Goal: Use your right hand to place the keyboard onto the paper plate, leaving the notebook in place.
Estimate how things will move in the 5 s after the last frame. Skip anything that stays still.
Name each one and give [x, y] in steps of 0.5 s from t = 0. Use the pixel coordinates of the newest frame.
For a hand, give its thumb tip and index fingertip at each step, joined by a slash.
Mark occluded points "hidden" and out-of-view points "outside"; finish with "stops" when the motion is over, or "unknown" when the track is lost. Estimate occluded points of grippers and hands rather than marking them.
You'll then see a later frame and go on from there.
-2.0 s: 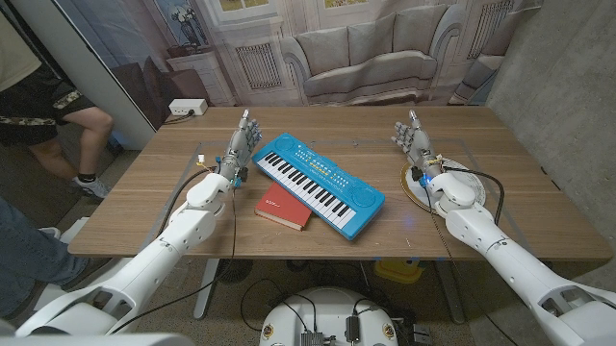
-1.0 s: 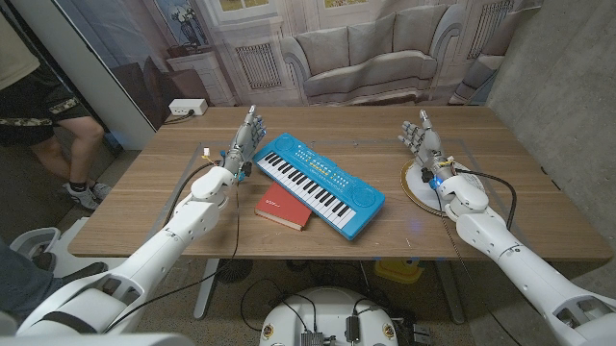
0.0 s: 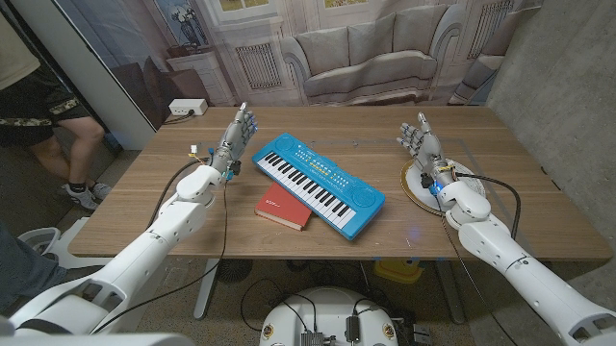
right robot hand: [421, 113]/[403, 125] [422, 115]/[404, 127] [423, 117]/[406, 128] [427, 120]/[409, 130] [429, 121]/[411, 133] [430, 123]/[411, 136] [430, 126]/[410, 138] [434, 129]/[412, 143] [439, 131]/[415, 146] [441, 133]/[416, 150] [440, 136]/[415, 155]

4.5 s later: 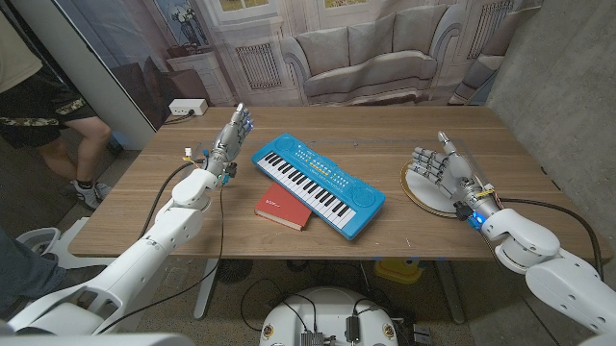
right robot hand: [441, 133]/[416, 150] [440, 136]/[415, 155] [439, 140]/[413, 160] [439, 143]/[412, 164] [438, 147]/[411, 168] [438, 151]/[410, 173] [438, 156]/[410, 179] [438, 160]/[409, 183] [434, 164]/[407, 186] [427, 167]/[405, 188] [421, 171]/[403, 190]

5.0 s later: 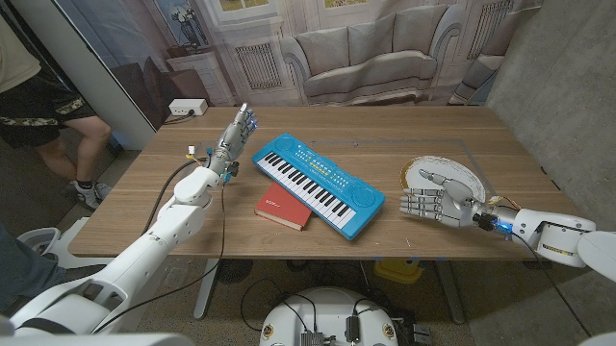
right robot hand: [421, 171]/[403, 190] [418, 172]/[401, 193] [415, 173]/[400, 195] [413, 174]/[397, 197] [409, 174]/[393, 197] [406, 173]/[389, 197] [402, 173]/[386, 197] [399, 173]/[384, 198] [396, 173]/[382, 199] stops

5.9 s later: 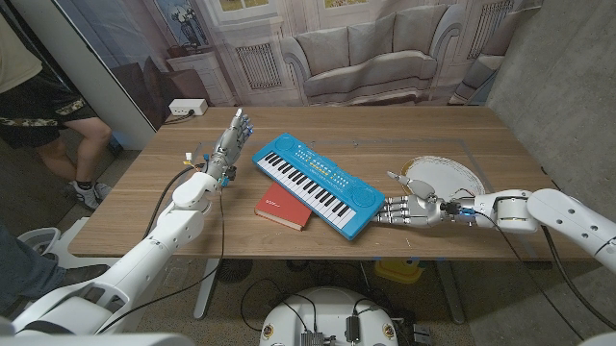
right robot hand: [388, 173]/[376, 201] [385, 173]/[375, 202] [383, 174]/[373, 203] [381, 176]/[373, 204] [378, 178]/[372, 205] [375, 179]/[371, 205] [372, 179]/[370, 205] [370, 180]/[370, 205] [369, 181]/[370, 205] stops

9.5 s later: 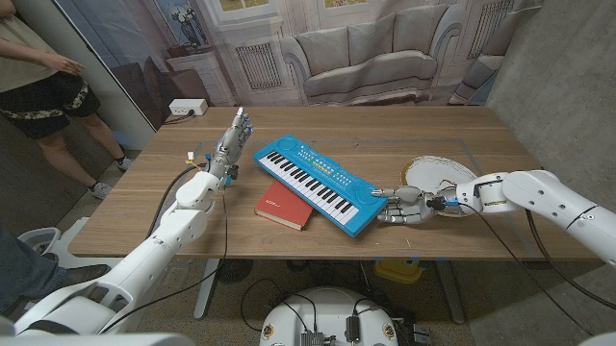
blue toy keyboard: [321, 184] [323, 179] [326, 174] [329, 170] [330, 166] [331, 163] [334, 161] [339, 159] [344, 158] [349, 157] [356, 157]
right robot hand: [372, 193]/[372, 205] [372, 191]/[372, 203] [372, 190]/[372, 201] [372, 188]/[372, 200] [372, 186]/[373, 198] [372, 184]/[373, 196] [375, 182]/[376, 194] [380, 182]/[380, 194] [386, 183]/[385, 195] [390, 184]/[389, 196] [395, 184]/[395, 197]

